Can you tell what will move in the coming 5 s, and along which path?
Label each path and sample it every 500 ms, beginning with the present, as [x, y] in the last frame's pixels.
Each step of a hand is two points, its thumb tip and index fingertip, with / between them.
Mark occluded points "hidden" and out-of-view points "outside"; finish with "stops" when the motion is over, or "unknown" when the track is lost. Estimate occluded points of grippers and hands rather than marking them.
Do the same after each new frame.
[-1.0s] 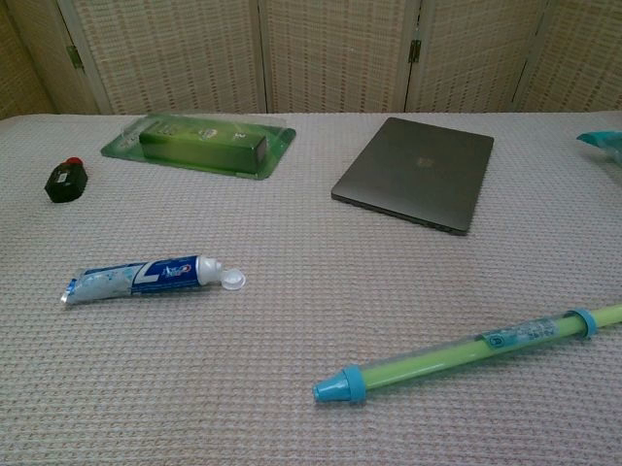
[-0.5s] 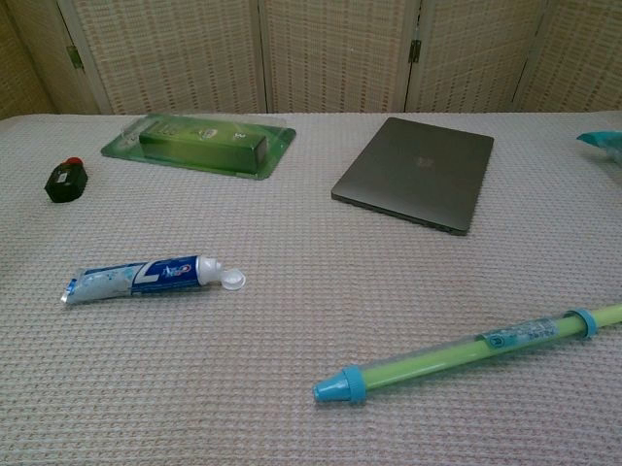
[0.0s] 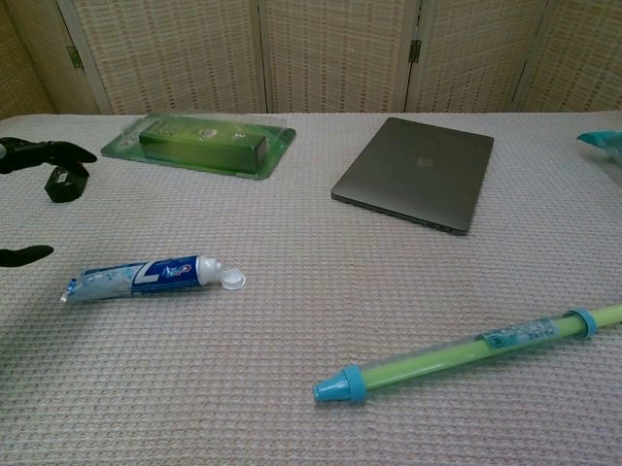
blue and white toothpaste tube: [150, 278] [150, 278] [150, 278] [150, 269] [149, 271] [146, 269] [147, 242] [195, 176] [227, 142] [243, 136] [246, 146]
left robot hand: [52, 249]/[95, 159] [125, 284]/[176, 193] [134, 298]/[179, 211] [123, 282]/[158, 214] [134, 289]/[161, 247] [134, 282]/[149, 255] [140, 255]/[150, 224] [179, 198]/[190, 151] [205, 169]/[220, 110] [219, 166]/[234, 105] [223, 178]/[238, 116]
right robot hand: outside outside outside outside outside outside outside [608, 154]/[534, 20] [461, 149]/[386, 15] [369, 142]/[294, 1] [344, 128]/[287, 0]

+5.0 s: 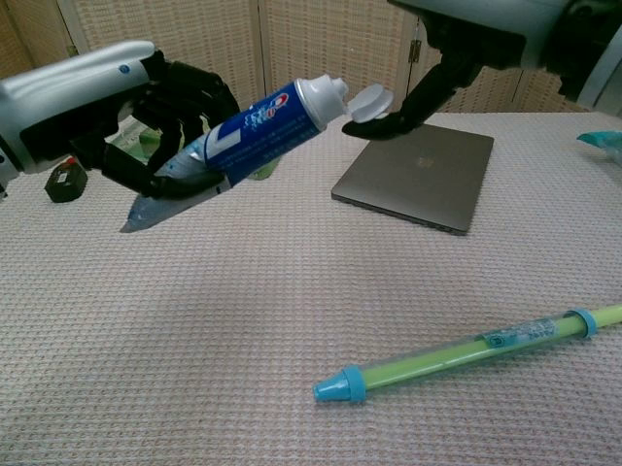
blue and white toothpaste tube: [246, 146] [236, 156] [223, 139] [231, 144] [235, 149] [236, 149] [231, 149] [220, 155] [141, 220] [94, 255] [95, 260]
left robot hand: [223, 178]/[238, 116] [218, 193]/[232, 128] [207, 177]/[217, 108] [216, 179]/[226, 112] [218, 183]/[227, 116] [218, 183]/[227, 116] [215, 182]/[224, 116] [204, 189]/[216, 127] [137, 235]/[148, 198] [88, 261]/[104, 214] [81, 257]/[105, 187]
right robot hand: [344, 128]/[287, 0] [331, 117]/[284, 0] [301, 113]/[294, 9] [231, 95]/[244, 14] [186, 104]/[167, 3] [155, 111]/[133, 2] [140, 116]/[121, 3] [185, 57]/[175, 0] [315, 26]/[316, 0] [427, 81]/[407, 2] [489, 124]/[449, 4]

